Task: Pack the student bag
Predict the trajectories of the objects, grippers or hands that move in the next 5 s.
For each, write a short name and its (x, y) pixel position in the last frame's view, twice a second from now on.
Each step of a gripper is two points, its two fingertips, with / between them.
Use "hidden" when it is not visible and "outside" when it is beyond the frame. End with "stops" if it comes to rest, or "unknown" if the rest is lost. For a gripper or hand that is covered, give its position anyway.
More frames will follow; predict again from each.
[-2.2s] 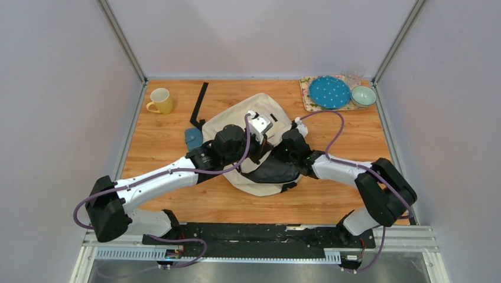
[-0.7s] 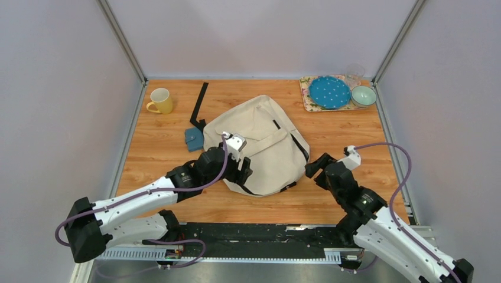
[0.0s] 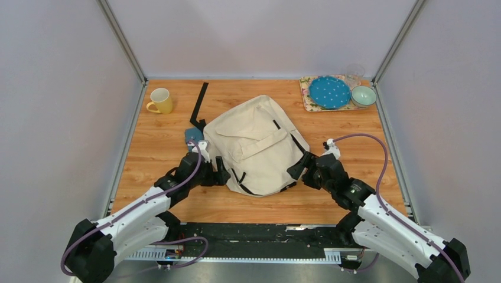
robot's left gripper: (212, 175)/(229, 175) (218, 176)/(232, 173) (222, 175)/(235, 171) (227, 175)/(229, 174) (228, 174)/(228, 174) (224, 176)/(233, 173) (226, 173)/(237, 168) (233, 177)/(243, 171) (242, 178)/(246, 175) (245, 177)/(245, 177) (242, 173)/(242, 173)
robot's right gripper: (288, 170)/(302, 176) (283, 164)/(296, 169) (268, 171)/(281, 174) (244, 176)/(256, 176) (242, 176)/(250, 176) (244, 174)/(244, 174) (247, 176)/(247, 176) (246, 176)/(246, 176) (252, 179)/(252, 179) (252, 180)/(252, 180) (257, 184)/(257, 184)

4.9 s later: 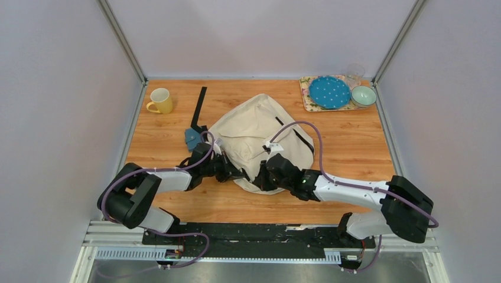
robot's left gripper: (243, 174)/(243, 174) (240, 170)/(240, 170) (237, 169)/(237, 169) (237, 169)/(237, 169) (237, 170)/(237, 170) (237, 169)/(237, 169) (238, 169)/(238, 169) (239, 168)/(239, 168) (239, 167)/(239, 167) (235, 159)/(246, 166) (245, 171)/(256, 181)
robot's right gripper: (255, 182)/(255, 182) (261, 187)/(261, 187) (251, 185)/(263, 183) (245, 181)/(255, 181) (247, 177)/(253, 178) (249, 175)/(249, 175) (249, 181)/(249, 181) (260, 181)/(260, 181) (265, 184)/(265, 184) (274, 186)/(274, 186) (276, 185)/(276, 185)

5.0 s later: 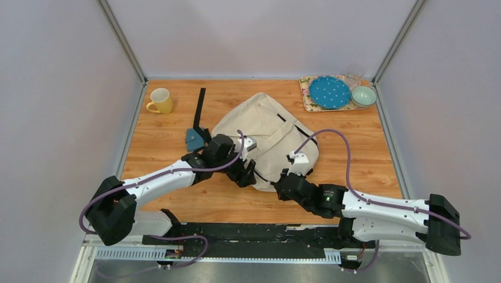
robot's left gripper: (246, 171)/(256, 182) (249, 166)/(262, 172) (250, 173)/(264, 172) (259, 173)/(259, 173) (256, 171)/(256, 171) (255, 168)/(255, 168) (246, 161)/(246, 161) (231, 164)/(231, 164) (235, 168)/(237, 168) (244, 181)/(252, 180) (246, 182)/(255, 179)
robot's right gripper: (276, 185)/(276, 185) (276, 185)/(276, 185) (274, 184)/(274, 184) (274, 186)/(274, 186) (282, 184)/(282, 184) (286, 180)/(286, 180) (279, 167)/(279, 167) (274, 159)/(274, 159) (266, 179)/(266, 179) (267, 180)/(267, 180) (267, 184)/(267, 184)

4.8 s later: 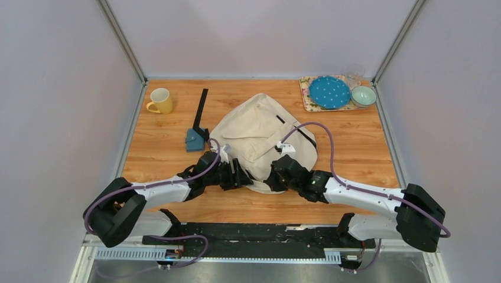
cream backpack: (264, 143) (264, 143) (265, 143) (263, 143) (259, 142) (255, 143) (252, 144) (252, 144) (252, 144) (250, 145) (249, 146)
robot's left gripper: (244, 185)/(253, 182) (246, 181)/(257, 176) (252, 176)/(255, 175) (252, 175)/(252, 175) (242, 169)/(242, 169) (228, 166)/(228, 166) (216, 162)/(228, 161) (232, 192)/(243, 187) (243, 188)/(253, 181) (242, 184)/(242, 184) (227, 185)/(227, 185)
robot's right gripper: (267, 182)/(267, 182) (267, 185)/(267, 185) (266, 188)/(266, 188) (272, 185)/(272, 185) (278, 185)/(278, 185) (288, 183)/(288, 183) (286, 183)/(286, 183) (285, 182)/(285, 182) (282, 184)/(282, 184) (284, 182)/(284, 182) (295, 173)/(295, 173)

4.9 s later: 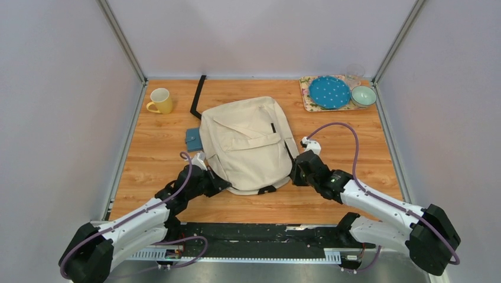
cream backpack: (249, 145) (247, 148) (247, 149) (247, 149) (247, 149) (247, 149) (247, 149) (246, 149) (242, 153) stops
robot's left gripper: (229, 184)/(229, 184) (216, 184)/(228, 183) (242, 172)/(254, 180) (266, 175)/(275, 191) (277, 176)/(280, 185) (276, 184)/(278, 188) (275, 177)/(279, 187) (276, 181)/(276, 181) (265, 190)/(265, 190) (257, 193)/(257, 194) (262, 180)/(269, 192)
robot's right gripper: (292, 175)/(292, 175) (296, 169)/(296, 169) (293, 171)/(293, 171) (292, 170)/(292, 170) (292, 171)/(292, 171) (290, 168)/(290, 168) (290, 168)/(290, 168) (289, 169)/(289, 169) (282, 167)/(282, 167) (277, 169)/(277, 169) (277, 170)/(277, 170)

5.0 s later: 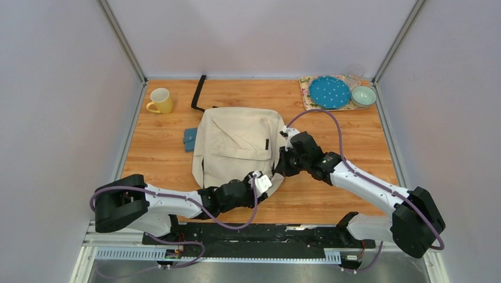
cream backpack: (239, 155) (238, 155) (237, 155) (236, 155) (236, 156) (242, 159) (249, 161) stops
robot's left gripper: (260, 182)/(267, 193) (269, 185)/(269, 185) (261, 197)/(261, 197) (260, 200)/(260, 200) (262, 203)/(262, 203) (267, 201)/(267, 201) (272, 186)/(281, 201) (229, 160)/(243, 167) (239, 154)/(253, 161) (261, 139)/(276, 145) (269, 142)/(283, 147)
robot's right gripper: (277, 170)/(277, 170) (277, 171)/(277, 171) (274, 180)/(274, 180) (274, 178)/(274, 178) (279, 169)/(279, 169) (286, 160)/(286, 160) (301, 151)/(319, 153) (291, 155)/(306, 159) (281, 164)/(296, 169) (281, 166)/(289, 169) (280, 168)/(285, 170)

